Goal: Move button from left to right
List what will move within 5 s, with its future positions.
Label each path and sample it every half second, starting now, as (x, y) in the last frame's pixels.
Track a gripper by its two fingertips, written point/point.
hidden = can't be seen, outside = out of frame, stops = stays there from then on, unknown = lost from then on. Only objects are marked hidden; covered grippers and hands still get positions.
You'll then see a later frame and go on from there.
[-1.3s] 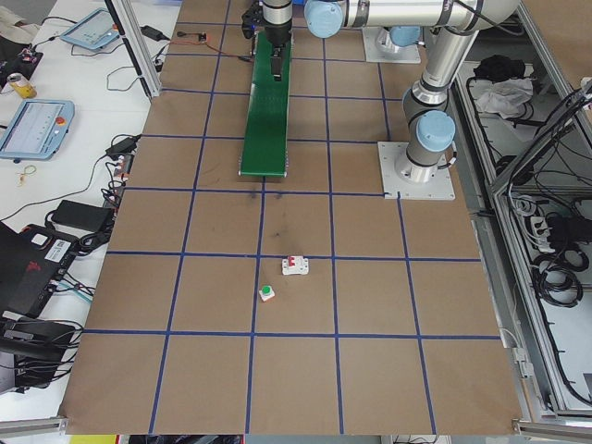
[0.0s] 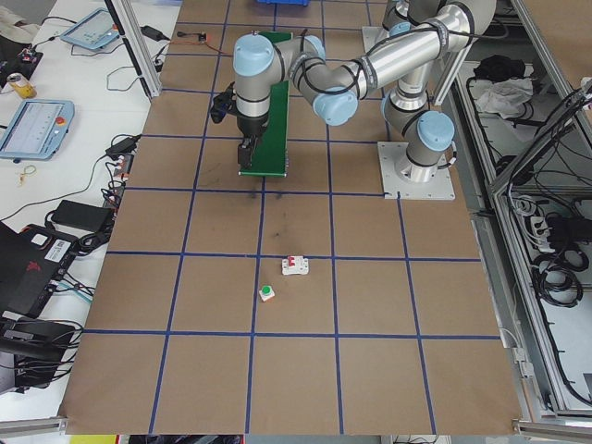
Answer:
white push button with green cap: (266, 293) (266, 293) (266, 293) (266, 293) (266, 293) (266, 293) (266, 293) (266, 293) (266, 294) (261, 271) (249, 216)
robot gripper: (244, 168)/(247, 161) (243, 215)/(251, 206) (241, 262)/(255, 251) (242, 296)/(261, 283) (248, 302)/(271, 285) (251, 303)/(274, 287) (253, 304)/(276, 288) (255, 304)/(276, 290) (258, 301)/(274, 290) (255, 276)/(267, 267) (244, 222)/(254, 212)

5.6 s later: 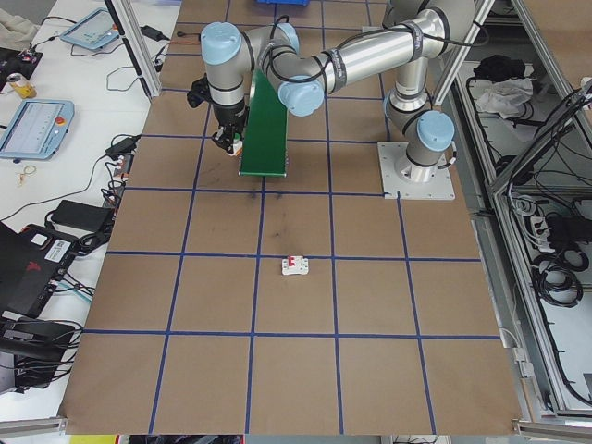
white push button with green cap: (235, 146) (247, 146) (257, 147) (260, 148) (261, 138) (262, 128) (263, 117) (264, 107) (264, 98) (265, 88) (265, 79)
robot gripper: (230, 153)/(239, 143) (243, 153)/(248, 144) (254, 155)/(255, 147) (258, 154)/(260, 146) (263, 140)/(264, 132) (268, 126)/(269, 118) (271, 117)/(272, 109) stops

